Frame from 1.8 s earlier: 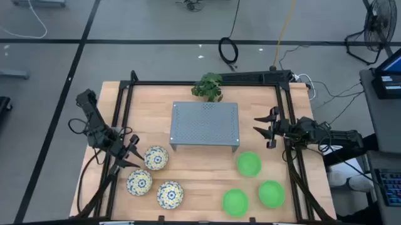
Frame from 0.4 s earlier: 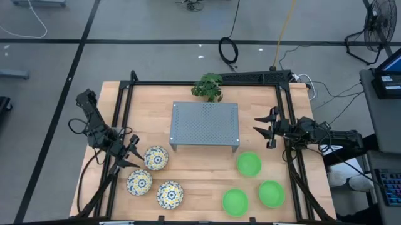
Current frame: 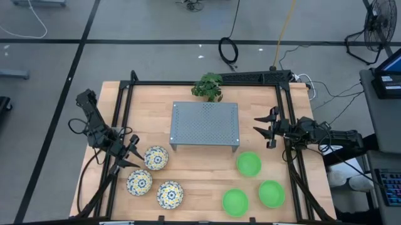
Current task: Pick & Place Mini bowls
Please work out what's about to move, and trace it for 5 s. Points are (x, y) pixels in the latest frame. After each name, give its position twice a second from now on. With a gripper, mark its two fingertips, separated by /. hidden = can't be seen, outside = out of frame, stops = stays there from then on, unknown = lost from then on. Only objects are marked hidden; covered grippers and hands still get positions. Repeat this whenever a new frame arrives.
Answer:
robot's right gripper: (252, 128)/(253, 121) (252, 128)/(253, 121) (252, 128)/(253, 121) (252, 128)/(253, 121) (252, 128)/(253, 121) (255, 126)/(255, 119) (257, 124)/(255, 120) (256, 126)/(254, 123) (257, 132)/(255, 126) (260, 134)/(255, 127) (248, 151)/(244, 142)

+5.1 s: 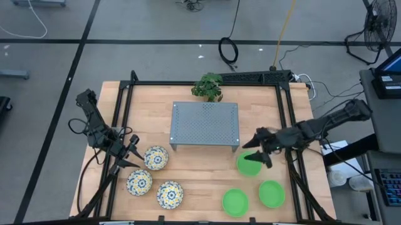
robot's right gripper: (245, 157)/(243, 147) (262, 185)/(267, 176) (270, 183)/(276, 174) (270, 184)/(275, 174) (269, 182)/(273, 173) (269, 182)/(272, 174) (271, 182)/(274, 174) stops

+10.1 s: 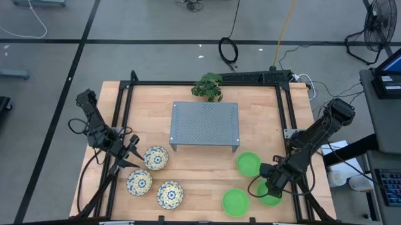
green plastic bowl: (269, 193) (269, 193) (269, 192) (269, 193) (268, 196) (266, 199) (264, 201) (259, 200) (254, 197) (248, 194) (242, 191)
robot's right gripper: (271, 180)/(271, 180) (271, 180)/(271, 180) (271, 180)/(271, 180) (271, 181)/(271, 181) (269, 185)/(269, 185) (267, 188)/(267, 188) (264, 190)/(264, 190) (258, 189)/(258, 189) (253, 184)/(253, 184) (247, 180)/(247, 180) (240, 177)/(240, 177)

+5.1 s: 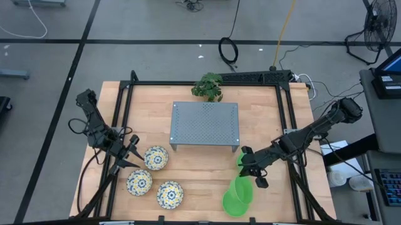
green plastic bowl: (241, 191) (234, 184) (227, 177) (220, 168) (215, 155) (211, 139) (209, 117) (212, 102) (215, 86) (221, 77) (227, 90)
robot's right gripper: (240, 176)/(240, 176) (233, 170)/(233, 170) (228, 162)/(228, 162) (222, 152)/(222, 152) (218, 140)/(218, 140) (216, 125)/(216, 125) (217, 101)/(217, 101) (223, 85)/(223, 85) (229, 74)/(229, 74) (233, 67)/(233, 67) (236, 85)/(236, 85)

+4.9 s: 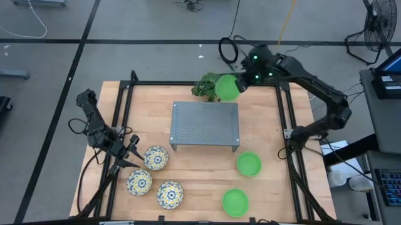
green plastic bowl: (227, 88) (227, 99) (228, 107) (229, 111) stops
robot's right gripper: (237, 82)/(237, 82) (235, 92)/(235, 92) (234, 102)/(234, 102) (236, 104)/(236, 104) (231, 101)/(233, 100) (232, 96)/(234, 92) (244, 120)/(245, 115) (253, 150)/(253, 145) (254, 152)/(256, 147) (252, 154)/(253, 149) (252, 154)/(253, 150)

